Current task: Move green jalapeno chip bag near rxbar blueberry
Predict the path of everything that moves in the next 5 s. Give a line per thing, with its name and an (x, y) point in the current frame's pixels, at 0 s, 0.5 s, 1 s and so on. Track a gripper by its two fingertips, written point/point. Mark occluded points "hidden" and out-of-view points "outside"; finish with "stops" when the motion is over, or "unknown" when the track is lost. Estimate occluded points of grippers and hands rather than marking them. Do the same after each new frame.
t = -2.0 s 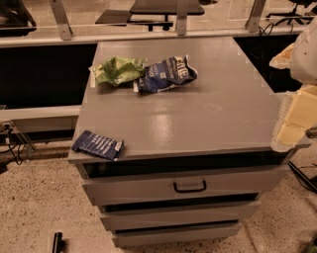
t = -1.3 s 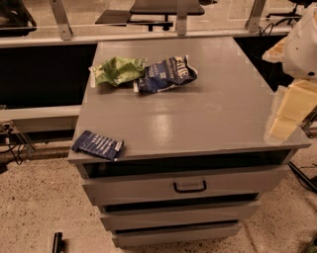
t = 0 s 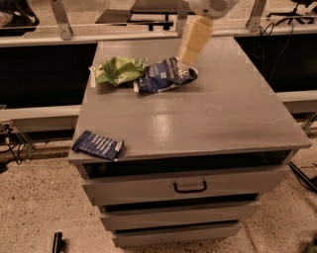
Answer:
green jalapeno chip bag: (118, 71) (113, 68) (109, 65) (106, 63) (105, 64) (105, 64) (105, 64) (105, 64) (105, 64) (106, 62) (108, 58)
robot gripper with yellow fingers: (183, 67)/(180, 4) (150, 72)/(149, 18) (117, 77)/(119, 33) (96, 81)/(99, 43) (96, 82)/(99, 43) (96, 82)/(99, 43) (96, 82)/(99, 43) (96, 81)/(99, 43) (96, 81)/(99, 43) (96, 78)/(98, 46) (96, 68)/(96, 55)

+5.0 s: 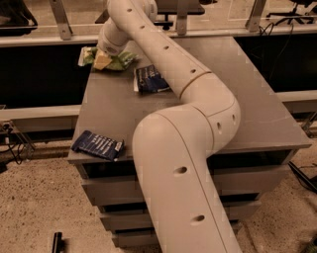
green jalapeno chip bag: (108, 58) (110, 56) (110, 54) (111, 51) (111, 50) (107, 57) (101, 69) (92, 93) (92, 105) (91, 116) (92, 122)
robot gripper with yellow fingers: (96, 68)/(96, 55) (97, 61)/(96, 52) (98, 56)/(97, 49) (99, 53)/(97, 46) (99, 52)/(97, 45) (95, 60)/(93, 52) (90, 72)/(87, 63) (80, 98)/(78, 87) (80, 110)/(77, 98) (81, 122)/(72, 93) (88, 131)/(71, 80)

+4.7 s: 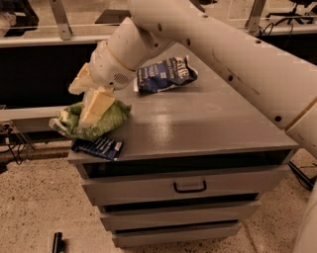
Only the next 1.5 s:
robot gripper with yellow fingers: (82, 126)/(70, 91) (91, 133)/(71, 74) (108, 121)/(85, 53) (123, 106)/(98, 37)

